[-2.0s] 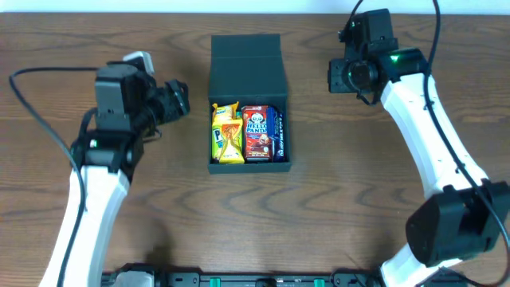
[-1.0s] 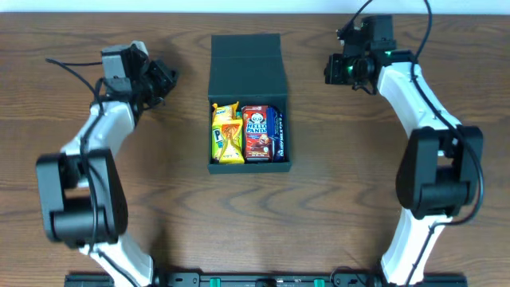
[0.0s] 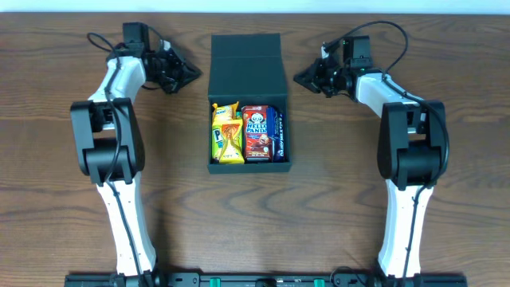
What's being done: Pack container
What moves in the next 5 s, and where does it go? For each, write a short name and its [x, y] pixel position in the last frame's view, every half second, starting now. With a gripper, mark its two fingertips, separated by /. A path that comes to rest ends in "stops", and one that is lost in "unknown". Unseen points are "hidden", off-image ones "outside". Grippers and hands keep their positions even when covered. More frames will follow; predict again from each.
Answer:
dark green box with hinged lid: [249, 104] [249, 104] [250, 101] [250, 95] [249, 92] [249, 94] [249, 103] [248, 127] [248, 137] stops
left gripper: [201, 73]/[201, 73] [212, 77]/[212, 77] [218, 74]/[218, 74] [219, 62]/[219, 62] [218, 47]/[218, 47] [221, 44]/[221, 44] [223, 62]/[223, 62] [221, 74]/[221, 74] [214, 77]/[214, 77] [199, 64]/[199, 64] [195, 67]/[195, 67]
right gripper: [294, 78]/[294, 78] [283, 81]/[283, 81] [279, 71]/[279, 71] [276, 65]/[276, 65] [276, 67]/[276, 67] [276, 69]/[276, 69] [276, 69]/[276, 69] [276, 69]/[276, 69] [282, 55]/[282, 55] [306, 29]/[306, 29] [325, 19]/[325, 19]

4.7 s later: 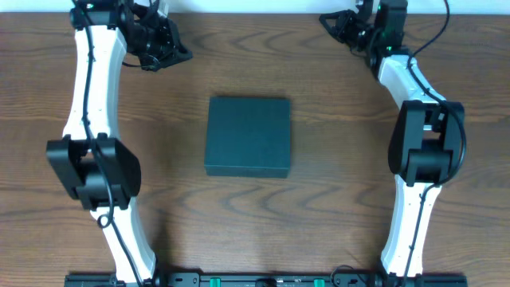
left gripper: [192, 56]/[192, 56] [197, 75]/[197, 75] [188, 109]/[198, 112] [170, 153]/[198, 160] [152, 196]/[198, 208] [132, 190]/[178, 194] [112, 172]/[153, 164] [106, 183]/[142, 174] [112, 190]/[149, 184] [116, 191]/[152, 185] [118, 191]/[155, 186]
right gripper: [320, 18]/[320, 18] [328, 20]/[328, 20] [329, 53]/[337, 50] [325, 107]/[347, 99] [321, 161]/[356, 148] [320, 172]/[358, 158] stops

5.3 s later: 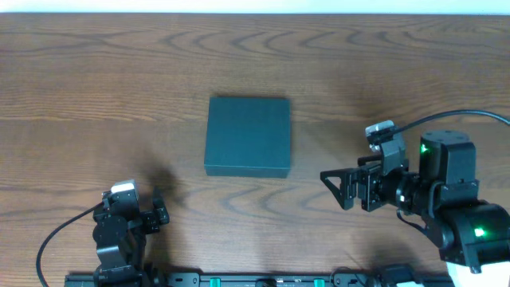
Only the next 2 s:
right gripper: [320, 175]/[358, 159] [330, 204]/[367, 197] [326, 203]/[363, 192] [323, 202]/[360, 187] [320, 202]/[358, 183]

